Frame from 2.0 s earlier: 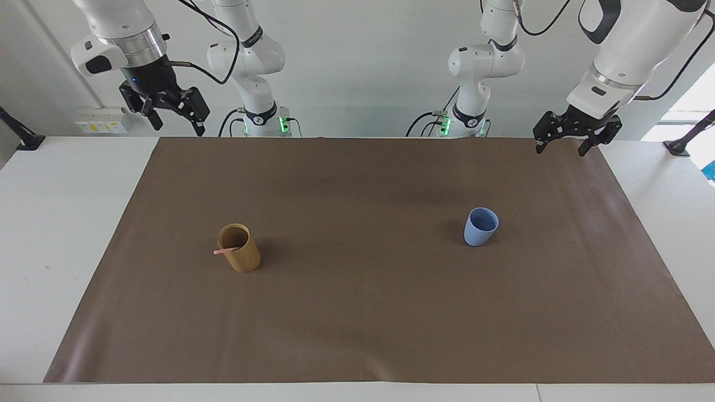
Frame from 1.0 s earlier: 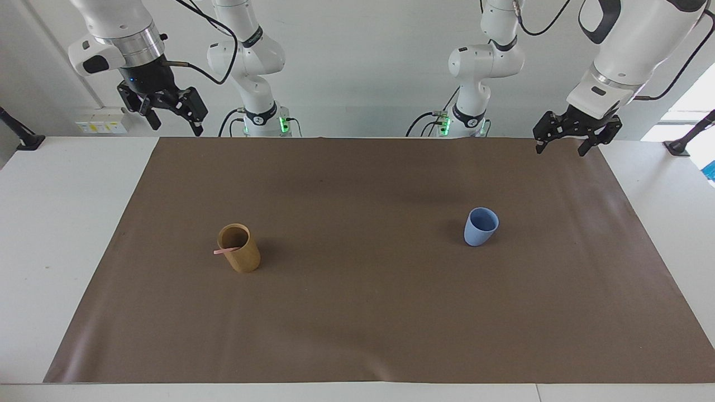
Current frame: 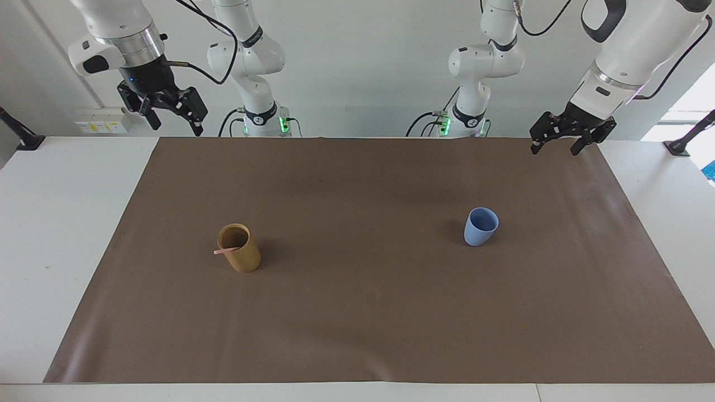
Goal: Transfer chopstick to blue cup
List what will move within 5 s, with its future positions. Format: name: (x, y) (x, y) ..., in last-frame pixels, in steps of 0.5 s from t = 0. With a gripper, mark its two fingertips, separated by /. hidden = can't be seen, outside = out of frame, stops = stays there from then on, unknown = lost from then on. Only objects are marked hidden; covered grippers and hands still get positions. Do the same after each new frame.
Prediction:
robot's left gripper: (537, 151)/(574, 152) (538, 151)/(577, 152) (539, 150)/(577, 152) (539, 147)/(578, 149) (540, 143)/(579, 144) (541, 143)/(579, 144) (540, 143)/(579, 144) (535, 162)/(571, 163) (519, 199)/(551, 197) (490, 226)/(519, 222) (489, 229)/(515, 225)

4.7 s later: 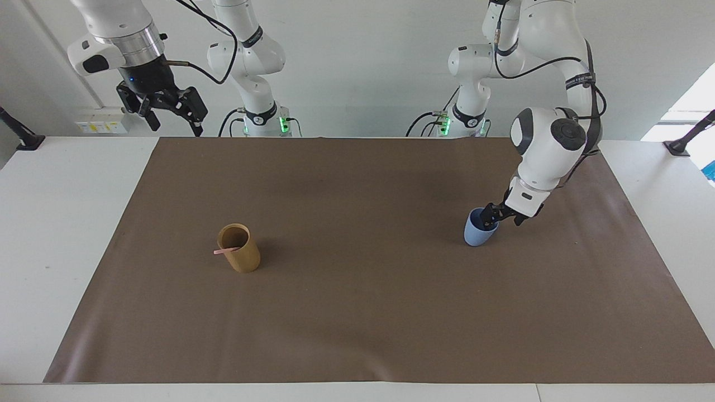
blue cup: (480, 227) (484, 228) (481, 224) (438, 216) (389, 219) (378, 229) (372, 239) stops
robot's left gripper: (488, 229)/(517, 225) (493, 230)/(510, 227) (503, 222)/(505, 222) (452, 205)/(454, 205) (397, 219)/(399, 219) (391, 225)/(392, 225) (383, 235)/(384, 235) (377, 237)/(397, 233) (421, 228)/(455, 220) (498, 204)/(535, 200) (546, 171)/(586, 171)
robot's right gripper: (158, 128)/(198, 133) (158, 128)/(198, 133) (158, 128)/(198, 133) (158, 128)/(198, 133) (158, 128)/(198, 133) (159, 127)/(199, 132) (153, 130)/(193, 135) (152, 159)/(192, 165) (168, 220)/(208, 224) (192, 247)/(230, 247) (216, 254)/(229, 253)

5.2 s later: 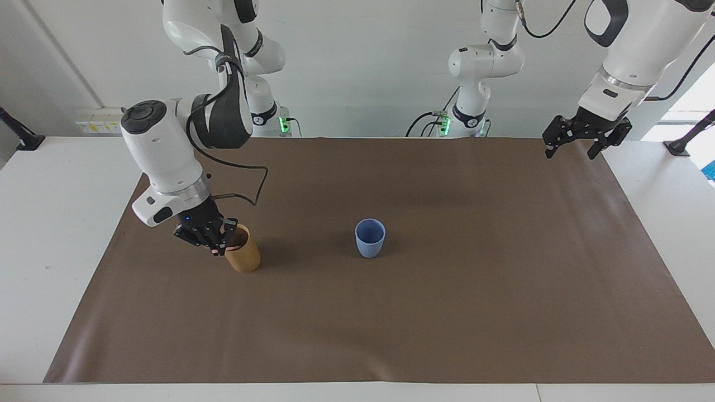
pink chopstick: (231, 249) (221, 225) (252, 205) (342, 217) (374, 214) (372, 217) (379, 234) stops
robot's left gripper: (551, 156)/(591, 156) (558, 141)/(599, 142) (537, 133)/(577, 135) (550, 133)/(590, 134) stops
robot's right gripper: (218, 252)/(222, 252) (205, 223)/(209, 222) (237, 194)/(240, 193) (335, 204)/(338, 202) (377, 201)/(380, 199) (370, 208)/(374, 206) (353, 210)/(383, 196) (319, 194)/(358, 184) (250, 179)/(286, 183) (190, 161)/(225, 169) (170, 142)/(205, 151)

